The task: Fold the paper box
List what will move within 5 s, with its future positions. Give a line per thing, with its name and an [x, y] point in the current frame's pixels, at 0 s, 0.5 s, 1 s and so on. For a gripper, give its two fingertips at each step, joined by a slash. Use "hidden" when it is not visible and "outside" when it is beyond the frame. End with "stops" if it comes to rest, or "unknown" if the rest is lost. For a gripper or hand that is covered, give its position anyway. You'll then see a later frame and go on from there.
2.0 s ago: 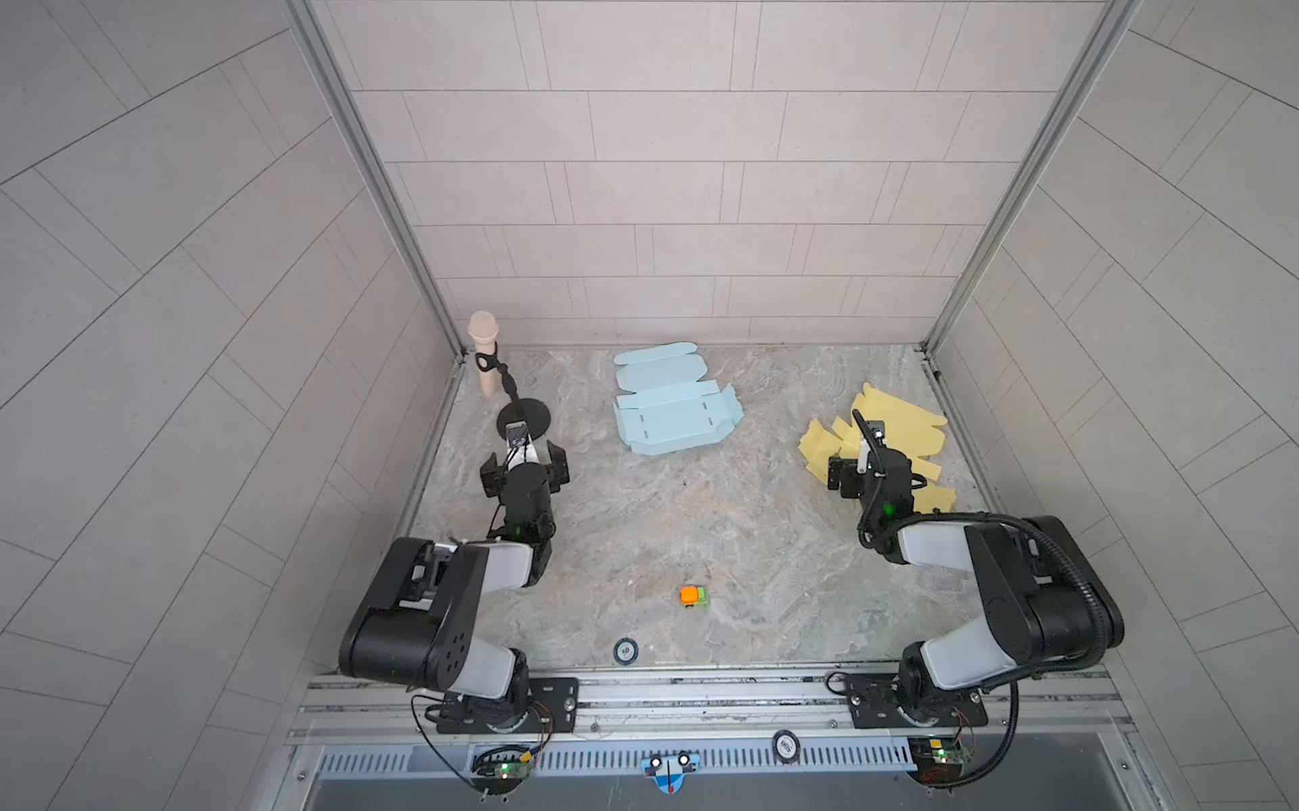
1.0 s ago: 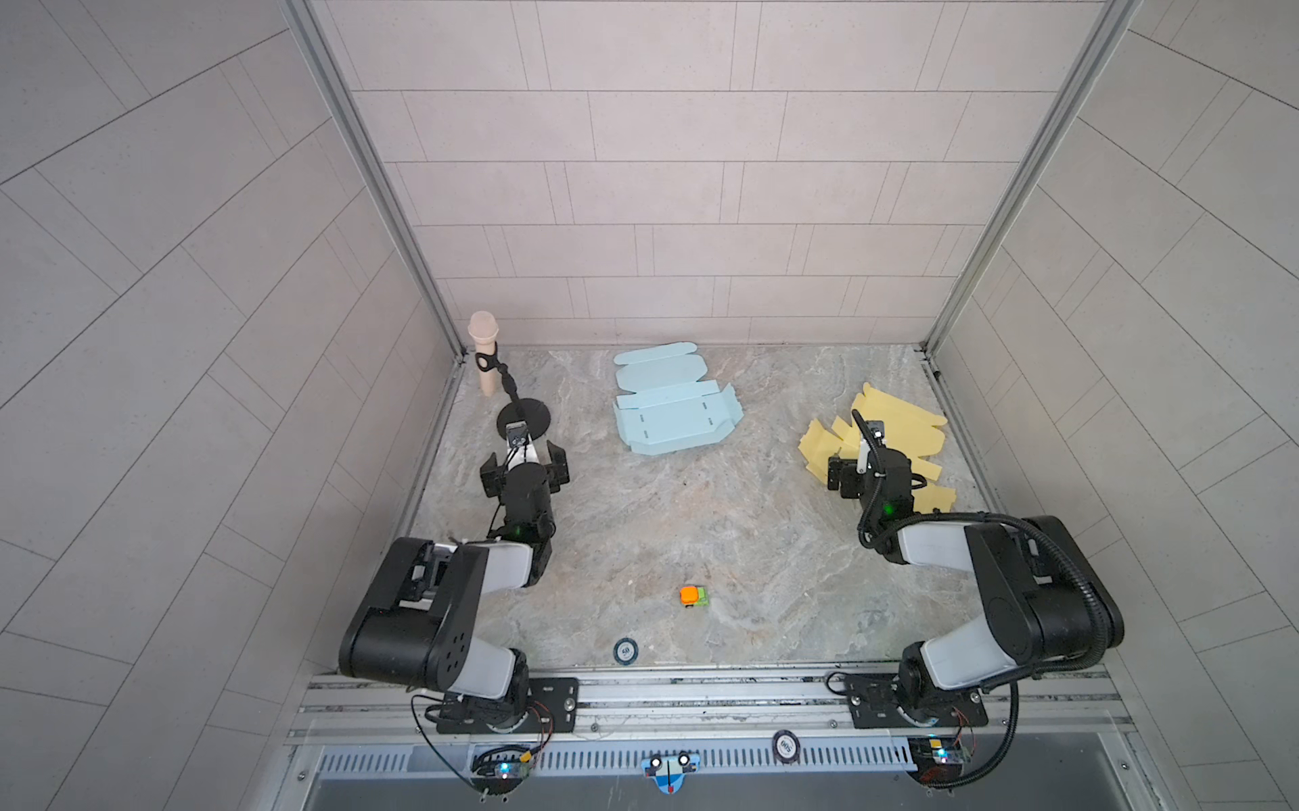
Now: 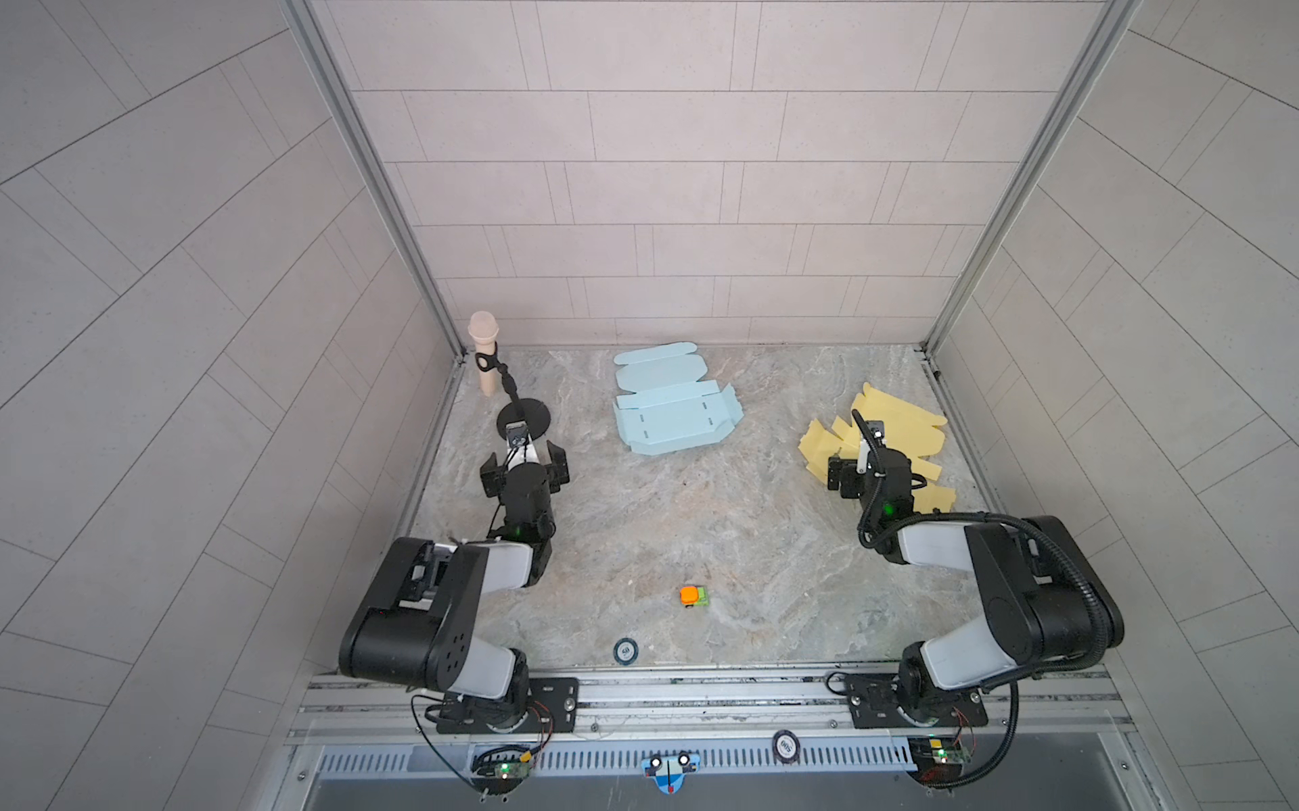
light blue paper box: [674, 403] [674, 403] [674, 403] [674, 403] [674, 403] [674, 403] [676, 408] [678, 414] [679, 421] [689, 446] [697, 461]
left gripper: [493, 454]/[550, 442] [493, 454]/[550, 442] [491, 454]/[548, 442] [483, 450]/[548, 436] [591, 430]/[626, 436] [699, 410]/[703, 436] [721, 414]/[720, 444] [722, 425]/[721, 454] [722, 436]/[722, 464] [740, 446]/[742, 476] [735, 440]/[739, 472]
right gripper: [832, 460]/[830, 487] [832, 460]/[830, 487] [832, 460]/[830, 487] [838, 446]/[836, 476] [809, 458]/[809, 490] [779, 470]/[781, 504] [774, 469]/[776, 504] [776, 464]/[778, 501] [777, 459]/[779, 497] [778, 470]/[778, 506] [773, 484]/[771, 517]

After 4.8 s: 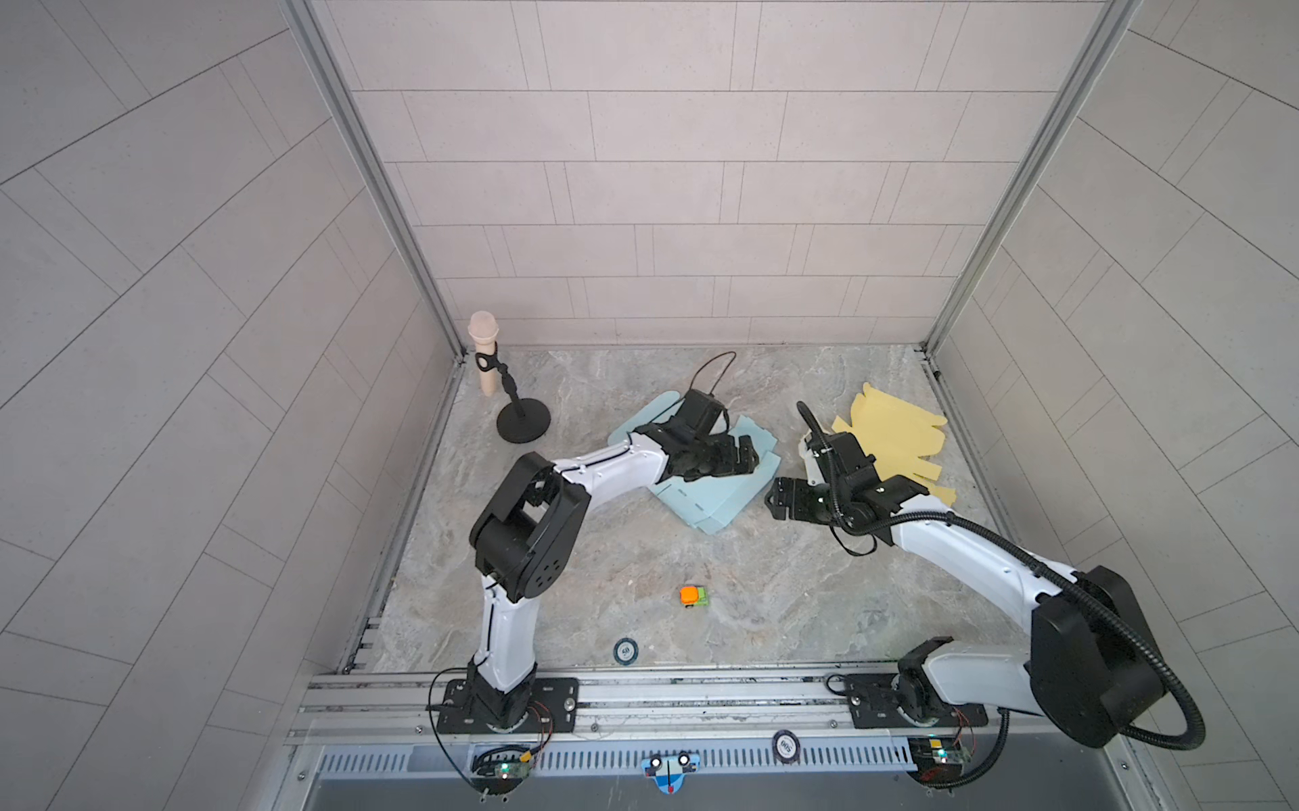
left gripper: [747, 438]/[751, 470] [718, 443]/[721, 474] [704, 457]/[708, 489] [712, 476]/[719, 508] [699, 465]/[707, 497] [677, 449]/[684, 481] [682, 460]/[688, 491] stops
right gripper: [775, 483]/[773, 517] [769, 486]/[767, 517] [763, 489]/[761, 517] [759, 486]/[757, 511] [756, 475]/[754, 499] [749, 473]/[747, 492] stops

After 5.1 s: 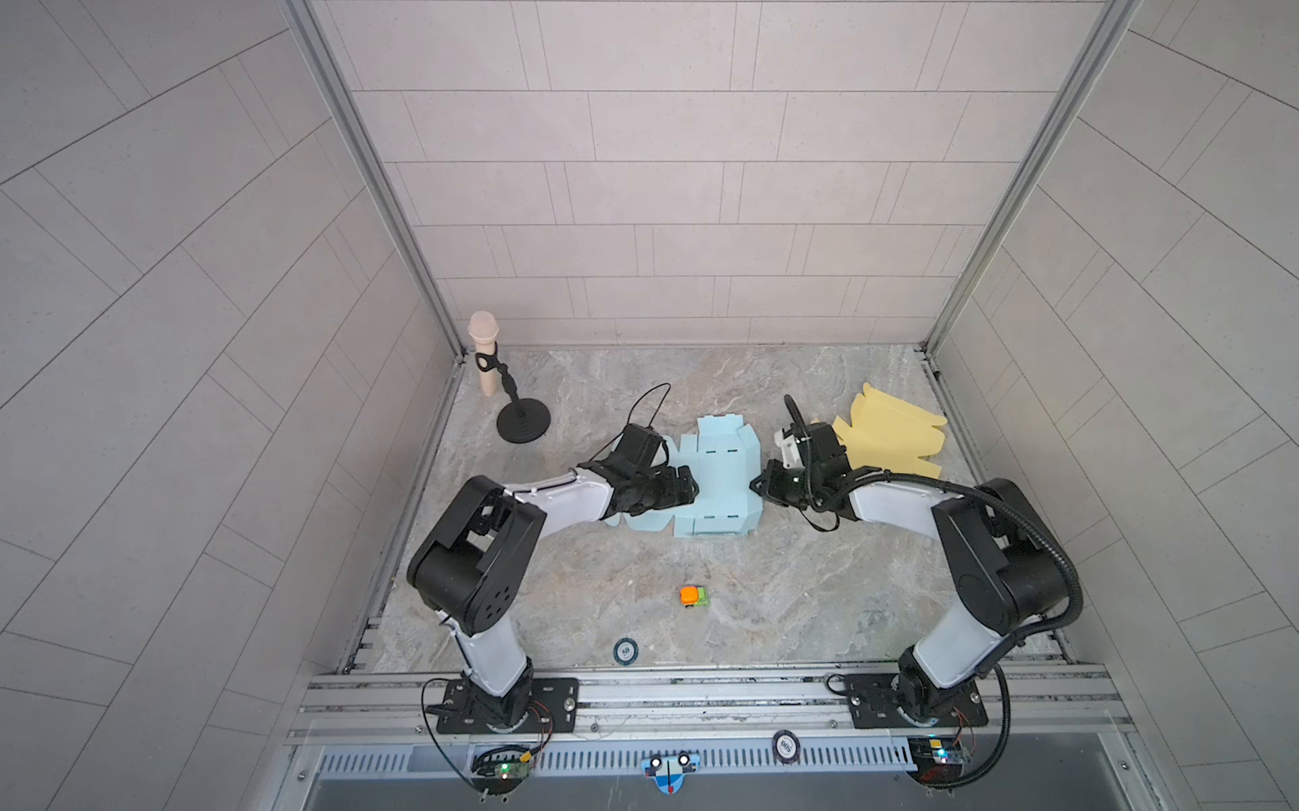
left gripper: [686, 468]/[692, 499] [680, 448]/[684, 464] [706, 414]/[708, 422] [711, 414]/[713, 422] [716, 415]/[718, 422] [718, 423]/[720, 430] [685, 433]/[687, 440] [652, 428]/[654, 435] [669, 429]/[671, 435] [675, 437]/[677, 443] [675, 441]/[677, 447]

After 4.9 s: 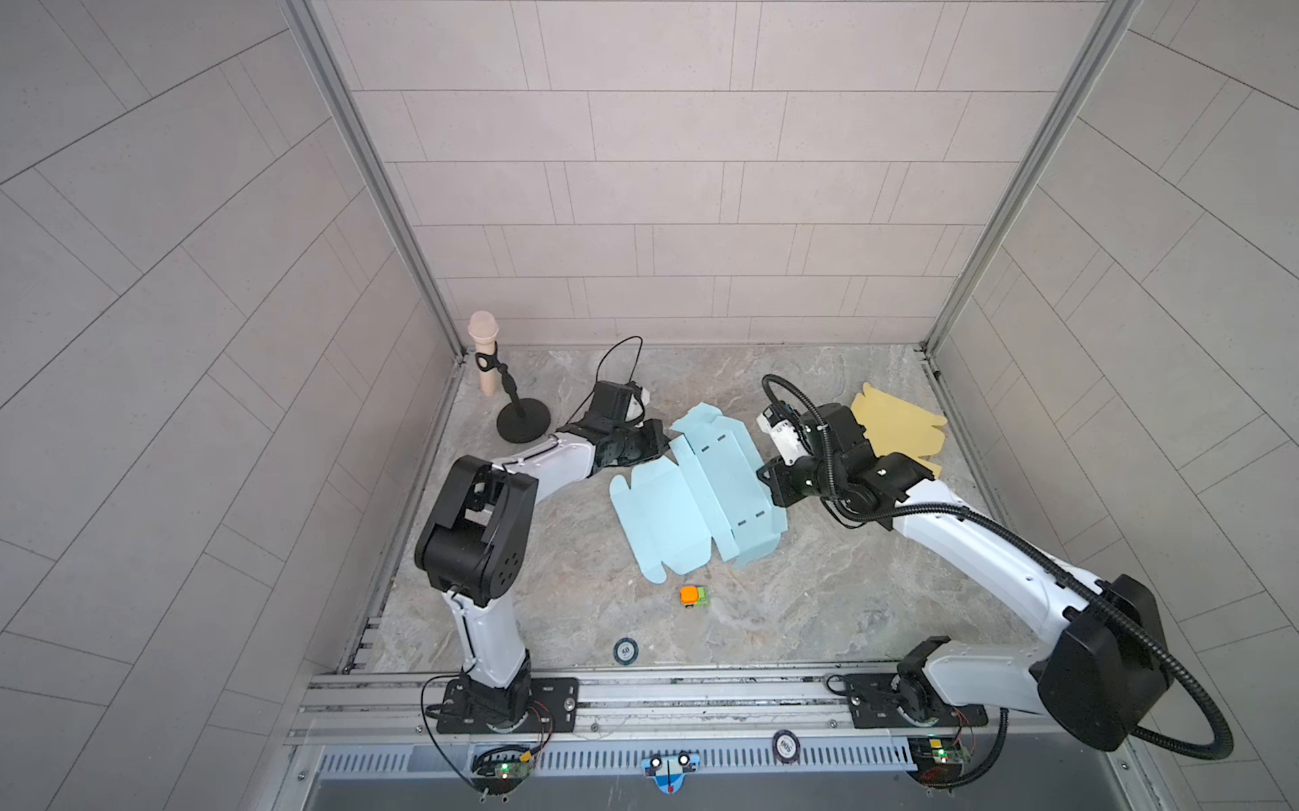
left gripper: [674, 440]/[676, 446] [681, 447]/[683, 453] [689, 448]/[691, 454] [669, 441]/[671, 448] [645, 431]/[646, 437] [629, 415]/[629, 421] [656, 408]/[656, 414] [670, 412]/[670, 419] [675, 429]/[675, 437] [678, 444]/[678, 452] [676, 457]/[676, 465]
right gripper: [757, 470]/[759, 476] [759, 470]/[761, 476] [765, 470]/[767, 476] [767, 462]/[769, 468] [753, 464]/[756, 470] [738, 464]/[742, 470] [729, 467]/[733, 472] stops

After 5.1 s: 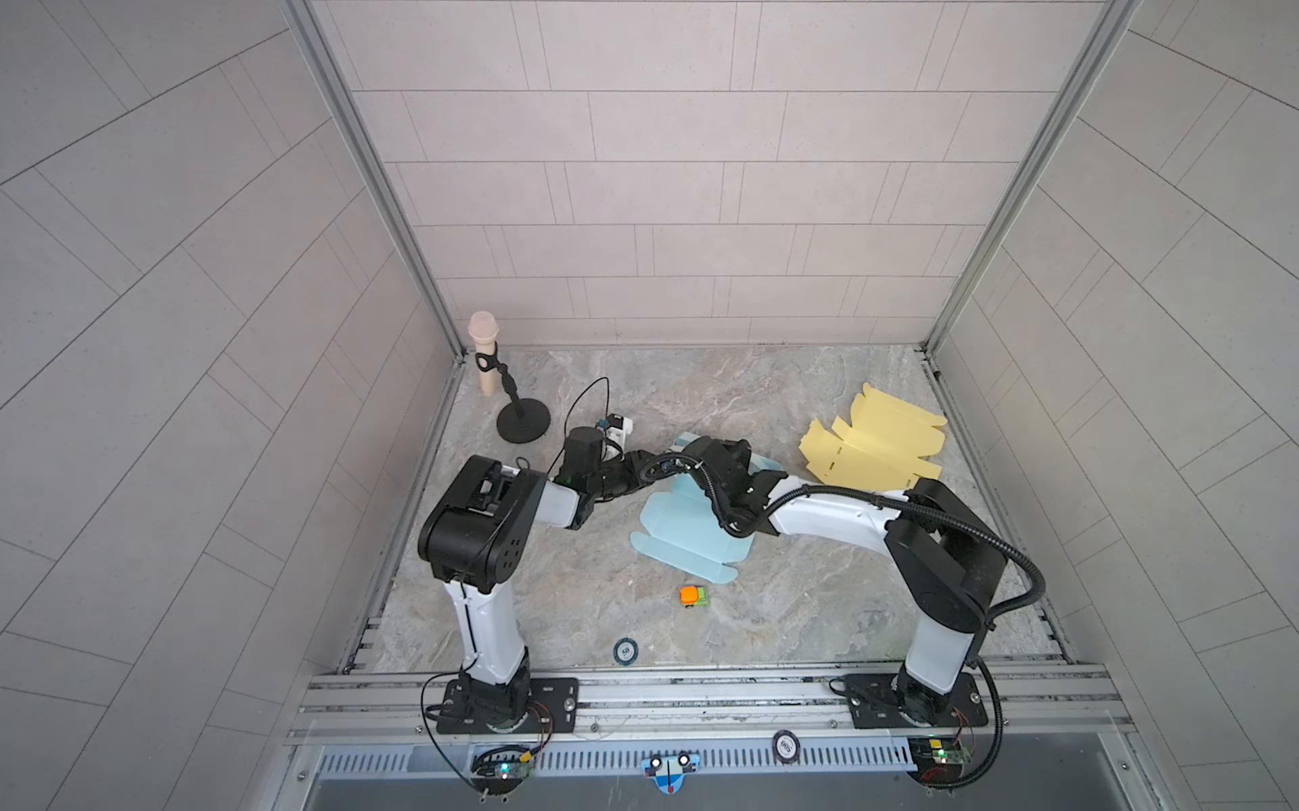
left gripper: [676, 458]/[676, 466] [676, 458]/[676, 466] [676, 462]/[676, 470] [678, 470]/[678, 478] [678, 477]/[678, 485] [678, 483]/[678, 491] [676, 486]/[676, 494] [673, 487]/[673, 495] [677, 489]/[677, 497] [682, 487]/[684, 495] [689, 480]/[691, 488]
right gripper: [725, 474]/[729, 478] [725, 474]/[729, 478] [723, 476]/[727, 480] [723, 478]/[727, 482] [721, 485]/[725, 489] [721, 488]/[725, 492] [718, 489]/[722, 493] [717, 490]/[721, 494] [703, 503]/[707, 508] [702, 478]/[705, 485] [701, 451]/[704, 457]

